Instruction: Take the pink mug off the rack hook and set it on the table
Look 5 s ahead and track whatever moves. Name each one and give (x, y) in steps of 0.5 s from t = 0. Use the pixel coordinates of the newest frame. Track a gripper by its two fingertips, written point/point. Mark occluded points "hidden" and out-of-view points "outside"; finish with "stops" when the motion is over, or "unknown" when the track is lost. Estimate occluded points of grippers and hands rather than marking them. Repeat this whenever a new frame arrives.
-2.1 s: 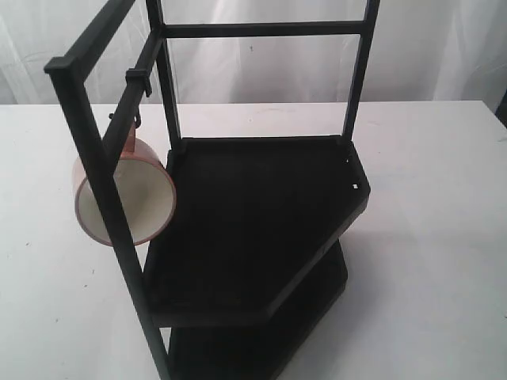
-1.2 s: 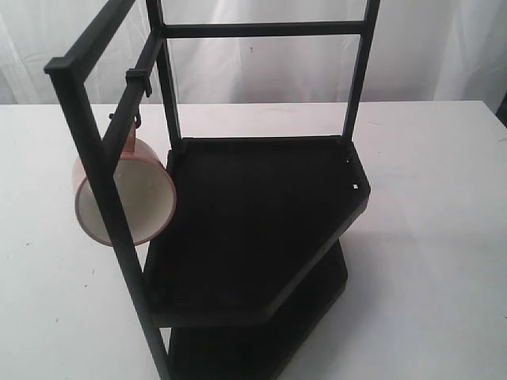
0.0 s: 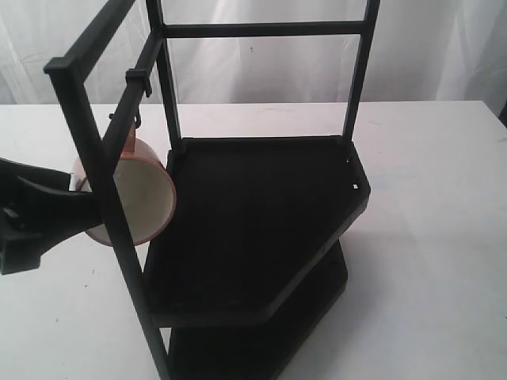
pink mug: (125, 190) (131, 179) (128, 171) (132, 181) (139, 184) (143, 177) (148, 171) (146, 171) (128, 178) (93, 209) (67, 269)
black shelf rack with hook: (230, 212) (238, 211) (241, 211) (251, 212) (260, 212) (265, 213) (270, 213) (278, 214) (285, 215) stops
robot's left gripper: (66, 187)/(109, 203) (79, 180)/(117, 189) (79, 162)/(110, 164) (73, 151)/(114, 153) (106, 159)/(142, 167) (123, 163)/(135, 166) (126, 151)/(139, 154) (127, 150)/(139, 155) (116, 150)/(128, 156) (76, 170)/(88, 176) (40, 247)/(52, 253)

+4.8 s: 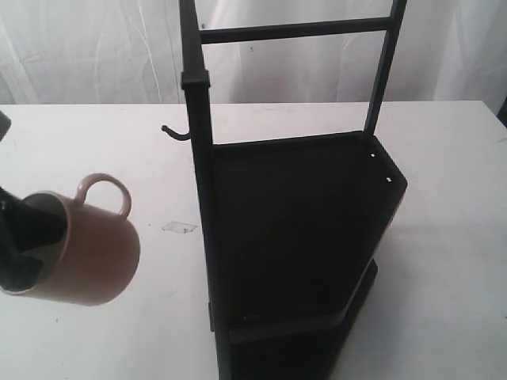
pink mug: (74, 245) (58, 305) (56, 309) (57, 313) (63, 321) (65, 325) (61, 320) (61, 316) (67, 311) (72, 310) (75, 312)
robot's left gripper: (54, 219)/(65, 226) (31, 279)/(42, 286) (28, 306)/(39, 314) (34, 289)/(44, 297) (43, 308)/(53, 316) (51, 304)/(61, 311) (44, 301)/(54, 308) (39, 302)/(49, 308) (48, 285)/(59, 291) (52, 294)/(63, 300) (46, 290)/(71, 302)

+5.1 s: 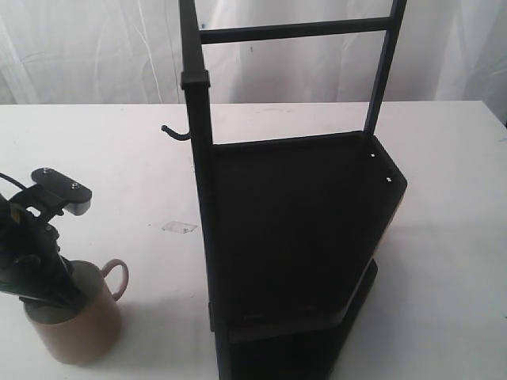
robot's left gripper: (46, 289)/(71, 302) (40, 286)/(67, 299) (38, 285)/(65, 297) (33, 283)/(61, 294) (23, 271)/(53, 282) (10, 246)/(41, 258) outside outside outside outside outside

